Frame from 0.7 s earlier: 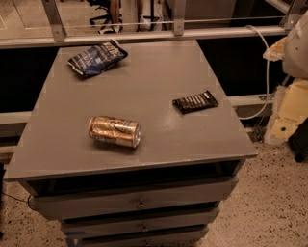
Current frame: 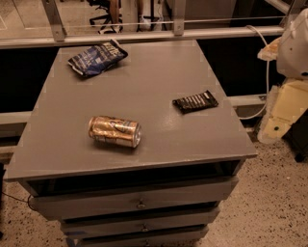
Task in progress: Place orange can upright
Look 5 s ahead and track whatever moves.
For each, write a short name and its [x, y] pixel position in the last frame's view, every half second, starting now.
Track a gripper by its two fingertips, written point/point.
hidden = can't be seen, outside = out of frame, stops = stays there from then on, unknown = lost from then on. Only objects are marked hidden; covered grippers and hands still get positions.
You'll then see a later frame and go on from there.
orange can: [115, 131] [115, 131] [115, 131] [115, 131] [115, 131] [115, 131] [117, 129] [121, 120] [127, 98] [132, 78] [132, 76]
robot gripper: [264, 139]/[259, 55] [216, 135]/[217, 67] [167, 131]/[175, 79] [130, 131]/[141, 90] [112, 140]/[126, 98] [95, 149]/[111, 106] [96, 145]/[108, 112] [102, 131]/[111, 108] [107, 103]/[116, 82] [111, 78]/[119, 59] [111, 72]/[118, 54]

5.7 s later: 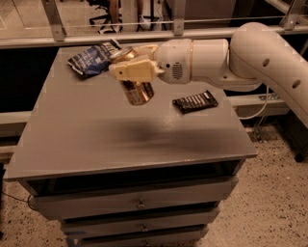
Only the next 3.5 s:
orange can: [132, 76] [138, 83] [140, 90] [142, 99] [144, 108] [146, 114] [147, 116] [148, 118]
robot gripper: [111, 70]/[119, 53] [119, 79]/[125, 60] [122, 87]/[129, 68] [125, 96]/[132, 77] [128, 105]/[135, 86] [133, 115]/[142, 92] [142, 127]/[155, 92] [148, 135]/[165, 92]

